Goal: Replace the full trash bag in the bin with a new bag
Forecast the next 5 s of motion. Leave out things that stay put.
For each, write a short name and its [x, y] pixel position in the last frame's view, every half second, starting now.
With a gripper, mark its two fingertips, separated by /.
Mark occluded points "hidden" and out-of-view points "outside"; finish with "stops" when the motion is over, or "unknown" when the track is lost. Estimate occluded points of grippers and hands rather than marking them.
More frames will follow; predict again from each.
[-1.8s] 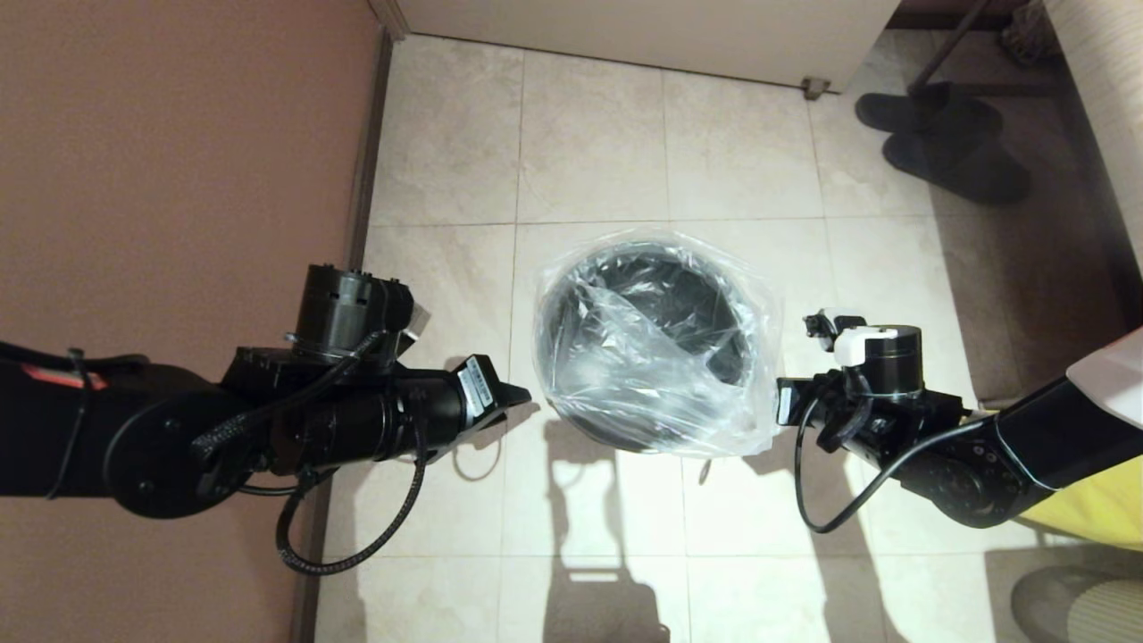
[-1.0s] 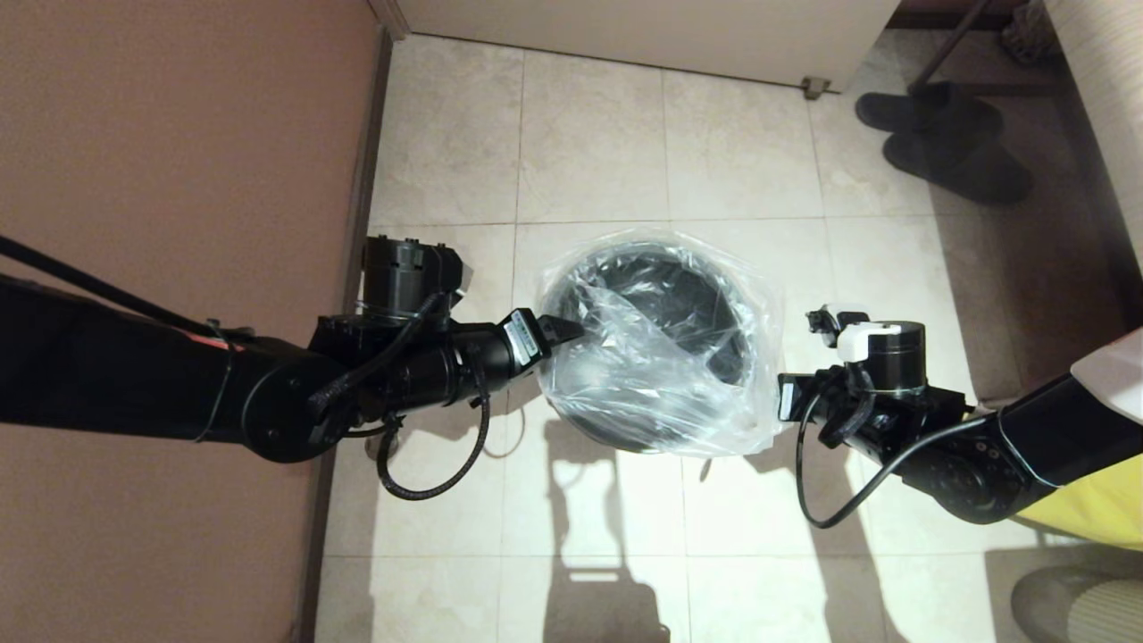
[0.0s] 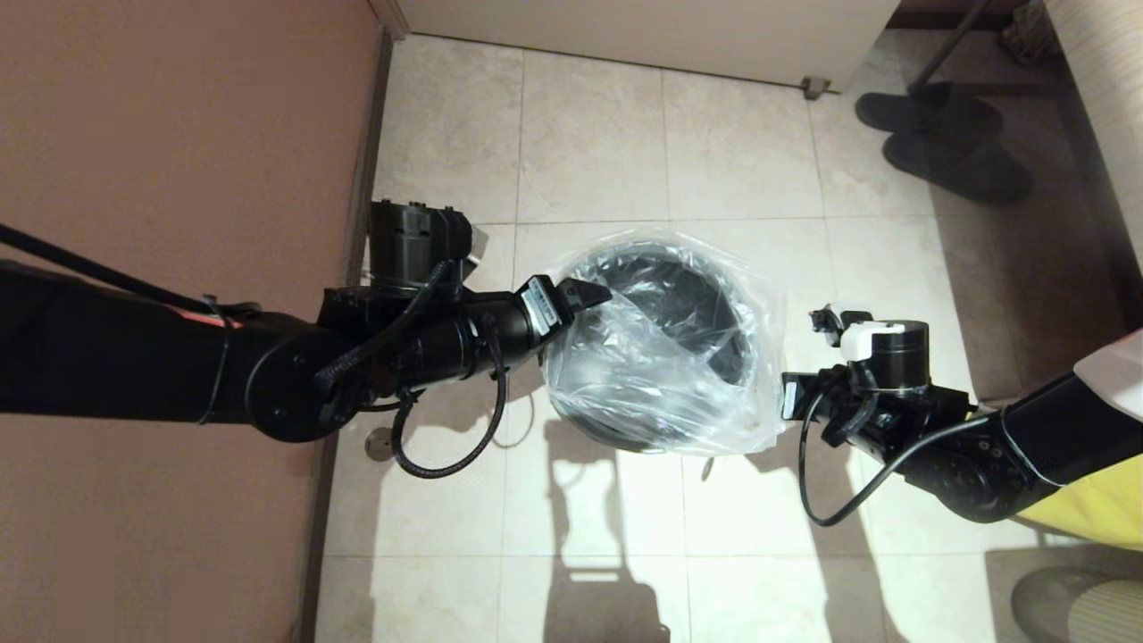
robot's left gripper: [547, 340]/[609, 297] [562, 342]/[602, 315] [580, 333]/[581, 332] [558, 354]/[559, 354] [530, 391]/[531, 390] [520, 420]/[521, 420] [520, 411]/[521, 411] [527, 423]/[528, 423] [502, 444]/[503, 444] [463, 484]/[464, 484] [414, 483]/[416, 482]
robot's right gripper: [794, 377]/[795, 377] [795, 377]/[796, 377] [794, 376]/[795, 376] [797, 376]/[798, 376] [802, 375]/[804, 375] [799, 396]/[800, 396] [785, 398]/[787, 399] [790, 404]/[792, 404] [800, 411]/[801, 411] [874, 425]/[875, 425] [926, 371]/[928, 372]

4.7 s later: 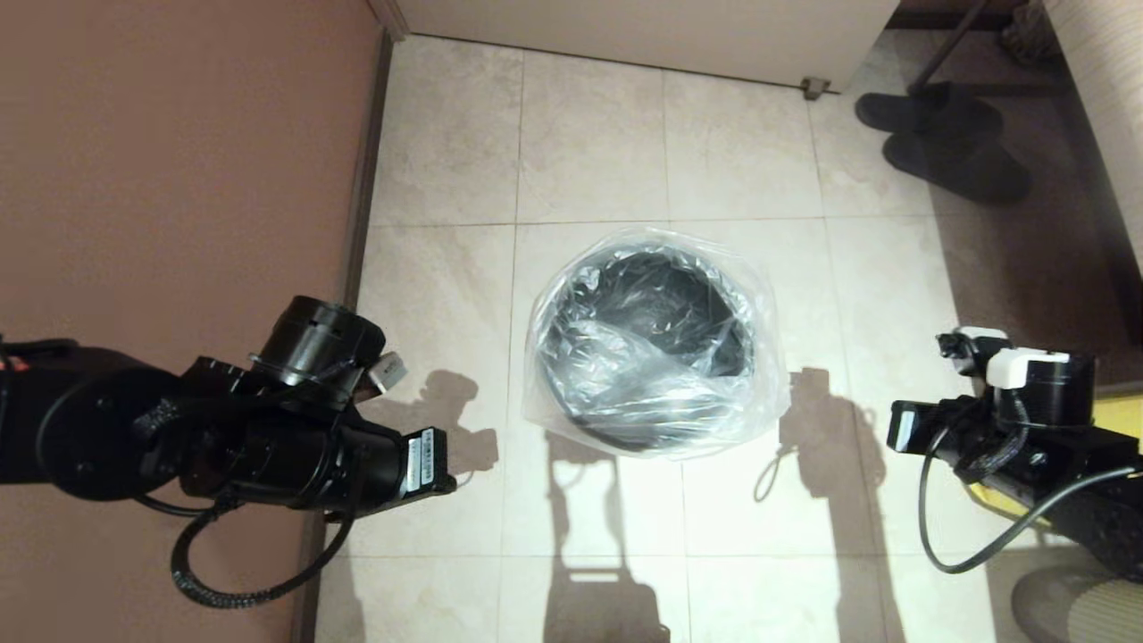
robot's left gripper: [447, 485]/[448, 485] [416, 457]/[417, 457] [491, 336]/[493, 336] [624, 309]/[625, 309] [672, 374]/[673, 374] [669, 393]/[670, 394] [658, 342]/[659, 343] [640, 324]/[642, 324] [661, 341]/[662, 341] [658, 346]/[659, 346] [666, 380]/[668, 380]
robot's right gripper: [896, 409]/[897, 409] [933, 338]/[934, 339] [853, 305]/[854, 306] [850, 348]/[852, 348] [854, 335]/[856, 336] [862, 325]/[864, 326] [867, 319]/[869, 319] [850, 325]/[851, 326] [835, 349]/[836, 349] [832, 373]/[833, 373] [817, 394]/[818, 394]

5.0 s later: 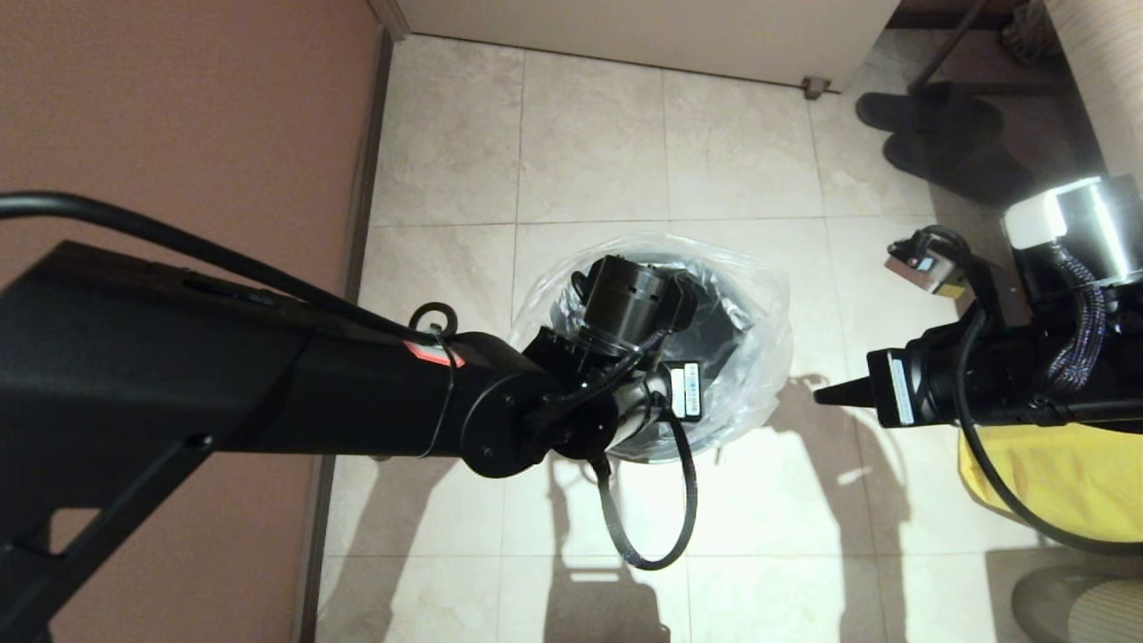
robot's left gripper: [666, 380]/[668, 380] [674, 411]/[675, 411] [680, 420]/[681, 420] [688, 425]/[689, 426] [655, 433]/[657, 433] [597, 440]/[599, 440] [579, 453]/[580, 453] [573, 463]/[574, 463] [552, 433]/[554, 433] [544, 414]/[545, 414] [549, 414]/[551, 414]
robot's right gripper: [817, 394]/[818, 394] [774, 435]/[803, 430] [708, 433]/[763, 428] [707, 427]/[737, 426] [722, 430]/[723, 430] [740, 446]/[742, 446] [747, 464]/[748, 464] [736, 485]/[738, 485] [721, 487]/[722, 486] stops

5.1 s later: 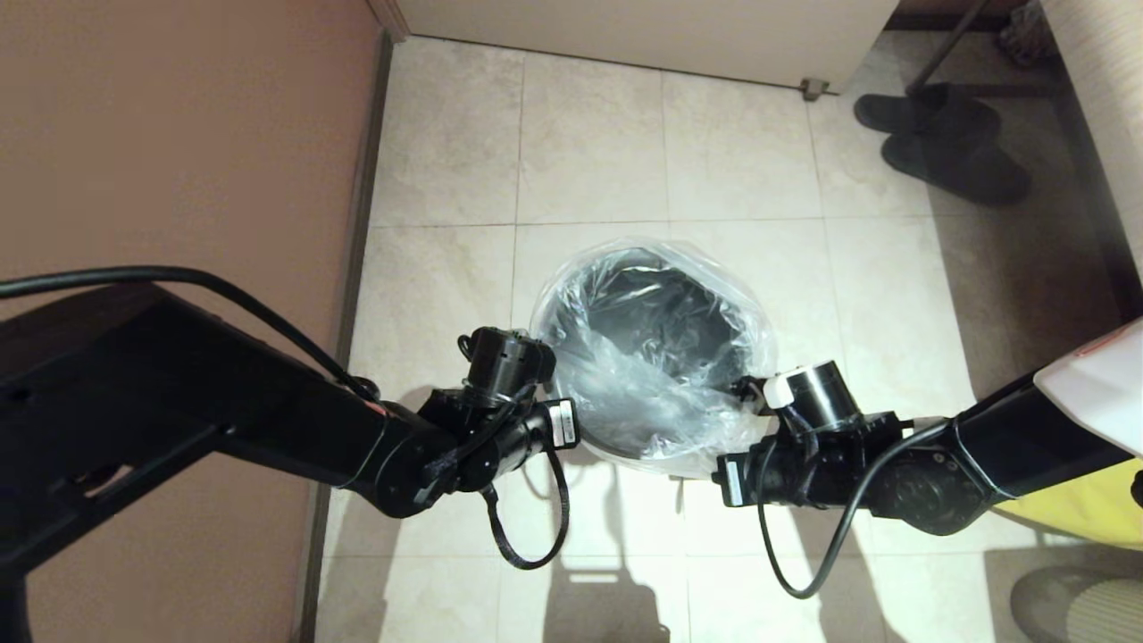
clear plastic trash bag: [655, 359] [660, 355] [672, 345] stops
robot's left gripper: [551, 415]/[552, 415] [560, 409]/[561, 409] [572, 411]/[573, 411] [573, 416]/[575, 416] [570, 422]/[571, 422] [560, 418]/[562, 418] [553, 365]/[555, 365] [454, 376]/[456, 376] [356, 392]/[358, 392] [301, 386]/[302, 386] [299, 393]/[301, 393]
robot's right gripper: [716, 480]/[717, 480] [727, 470]/[737, 468] [765, 448]/[812, 439] [813, 400]/[875, 393] [864, 382]/[871, 381] [855, 349]/[856, 349] [841, 333]/[842, 334] [787, 319]/[788, 319] [691, 286]/[693, 286] [683, 327]/[684, 326] [665, 346]/[666, 345]

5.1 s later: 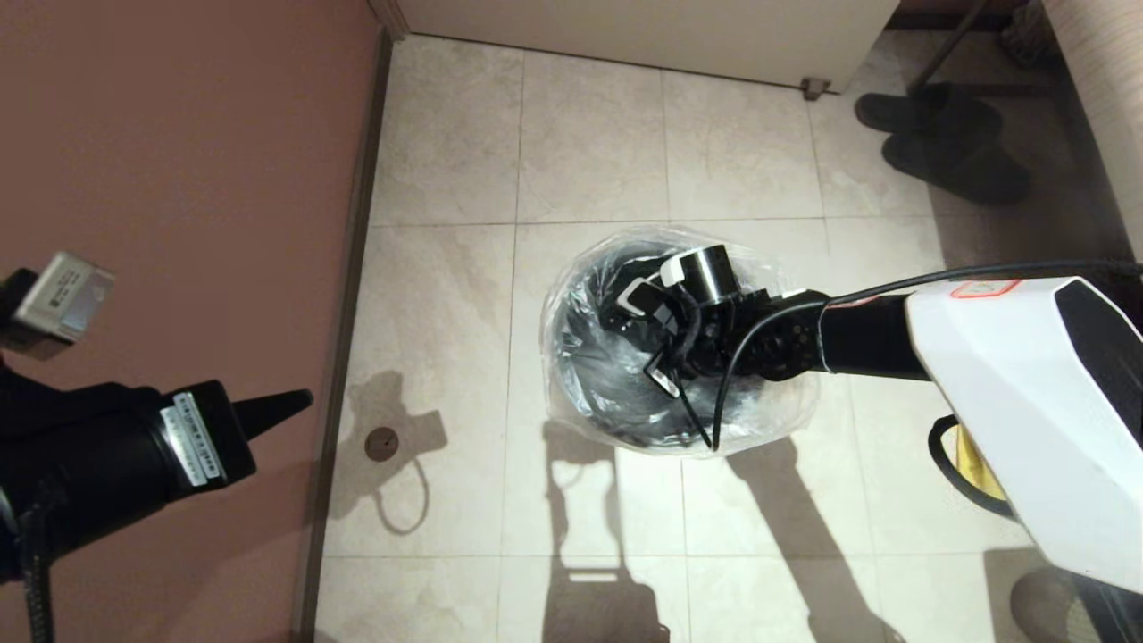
robot's left gripper: [300, 396]/[302, 395] [320, 405]/[322, 405] [328, 407]/[329, 407] [320, 389]/[322, 388] [306, 394]/[308, 394] [298, 474]/[299, 474] [72, 504]/[73, 504] outside outside outside outside
robot's right gripper: [663, 352]/[664, 351] [655, 384]/[656, 383] [657, 385]/[658, 384] [665, 354]/[666, 353] [686, 311]/[688, 311] [828, 276]/[830, 276] outside outside outside outside outside

